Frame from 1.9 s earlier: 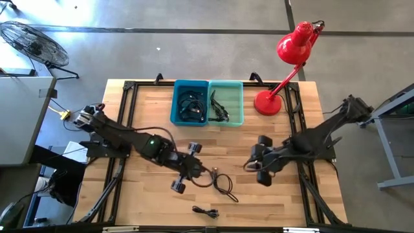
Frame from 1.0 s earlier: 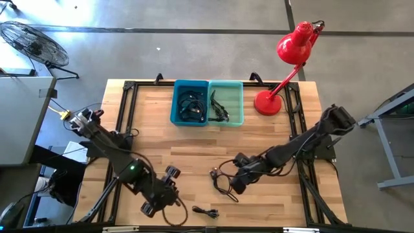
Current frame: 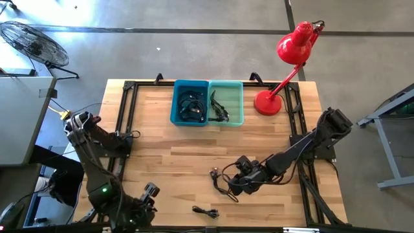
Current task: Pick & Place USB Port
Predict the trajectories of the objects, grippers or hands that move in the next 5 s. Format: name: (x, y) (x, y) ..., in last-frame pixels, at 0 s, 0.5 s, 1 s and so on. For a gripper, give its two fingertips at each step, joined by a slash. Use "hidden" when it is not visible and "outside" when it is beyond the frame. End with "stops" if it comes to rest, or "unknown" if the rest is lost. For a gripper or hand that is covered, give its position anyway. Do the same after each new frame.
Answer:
large coiled black cable: (223, 184) (223, 184) (223, 184) (223, 184) (223, 184) (223, 184) (219, 177) (216, 170) (214, 164) (220, 165) (217, 161)
robot's left gripper: (157, 212)/(153, 218) (155, 214)/(151, 220) (156, 212)/(152, 218) (156, 212)/(152, 218) (156, 212)/(153, 218) (156, 212)/(153, 218) (166, 195)/(164, 201) (191, 175)/(189, 180) (207, 166)/(202, 176) (220, 156)/(216, 166) (222, 156)/(219, 166)
robot's right gripper: (232, 180)/(235, 178) (234, 183)/(237, 180) (239, 185)/(242, 183) (236, 188)/(243, 183) (227, 187)/(234, 183) (216, 192)/(220, 188) (208, 189)/(209, 189) (211, 178)/(211, 178) (223, 174)/(223, 174) (230, 175)/(230, 175) (228, 170)/(228, 170)

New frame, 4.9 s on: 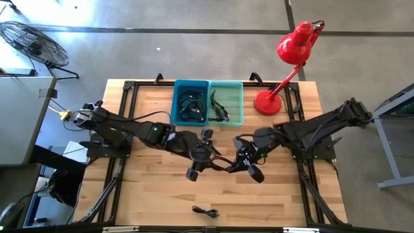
large coiled black cable: (218, 162) (214, 154) (207, 140) (200, 126) (193, 113) (187, 110) stops
robot's left gripper: (222, 156)/(218, 167) (225, 144)/(223, 151) (222, 139)/(222, 139) (207, 124)/(207, 125) (186, 101)/(185, 101) (185, 96)/(185, 96) (190, 106)/(190, 106) (191, 109)/(190, 110) (190, 106)/(190, 106) (188, 99)/(188, 104) (192, 106)/(191, 112)
robot's right gripper: (229, 172)/(229, 172) (226, 164)/(226, 164) (223, 154)/(223, 152) (227, 139)/(227, 137) (237, 127)/(237, 124) (241, 126)/(241, 123) stops

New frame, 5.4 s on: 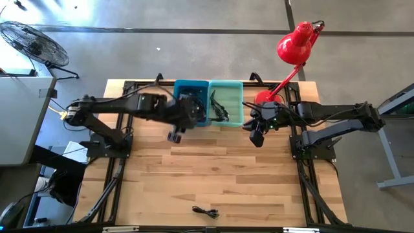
small bundled black USB cable: (206, 212) (206, 212) (206, 212) (206, 212) (206, 212) (206, 212) (206, 210) (205, 206) (209, 195) (218, 179) (226, 164)
robot's left gripper: (194, 118)/(192, 124) (187, 171)/(184, 178) (191, 185)/(189, 193) (198, 209)/(197, 217) (197, 203)/(197, 211) (198, 203)/(197, 210) (198, 208)/(197, 215) (197, 208)/(197, 209) (209, 186)/(209, 186) (214, 167)/(214, 167) (215, 161)/(215, 161)
robot's right gripper: (243, 128)/(244, 126) (243, 137)/(243, 135) (244, 149)/(244, 146) (243, 154)/(244, 152) (250, 170)/(249, 167) (252, 174)/(252, 171) (251, 172)/(251, 169) (250, 171)/(250, 167) (249, 176)/(247, 172) (249, 164)/(246, 158) (239, 156)/(235, 141)

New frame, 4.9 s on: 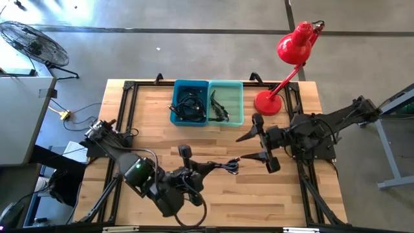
small bundled black USB cable: (224, 166) (231, 153) (235, 141) (233, 133) (226, 111) (223, 101) stops
robot's left gripper: (215, 164)/(215, 164) (221, 152)/(221, 152) (226, 141)/(226, 141) (225, 138)/(225, 140) (218, 153)/(217, 158) (204, 160)/(204, 166) (202, 161)/(202, 166) (195, 150)/(195, 155) (173, 128)/(173, 128) (135, 100)/(135, 100) (146, 120)/(146, 120)
robot's right gripper: (241, 157)/(237, 142) (235, 158)/(229, 143) (233, 152)/(228, 139) (228, 137)/(227, 134) (225, 108)/(225, 106) (216, 105)/(216, 104) (223, 100)/(225, 97) (217, 98)/(221, 90) (248, 76)/(248, 76) (290, 98)/(290, 98) (275, 116)/(275, 116)

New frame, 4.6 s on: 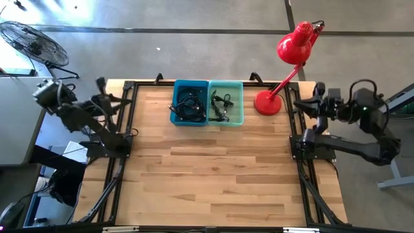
robot's left gripper: (134, 101)/(134, 101) (147, 121)/(147, 121) (153, 131)/(153, 131) (157, 137)/(157, 137) (160, 142)/(160, 142) (162, 145)/(162, 145) (161, 146)/(161, 146) (162, 147)/(162, 147) (164, 147)/(164, 147) (167, 143)/(167, 143) (167, 137)/(167, 137)
robot's right gripper: (291, 102)/(291, 102) (271, 118)/(271, 118) (260, 124)/(260, 124) (260, 125)/(260, 125) (258, 126)/(258, 126) (258, 127)/(258, 127) (257, 128)/(257, 128) (257, 126)/(257, 126) (257, 124)/(257, 124) (258, 129)/(258, 129) (258, 129)/(258, 129)

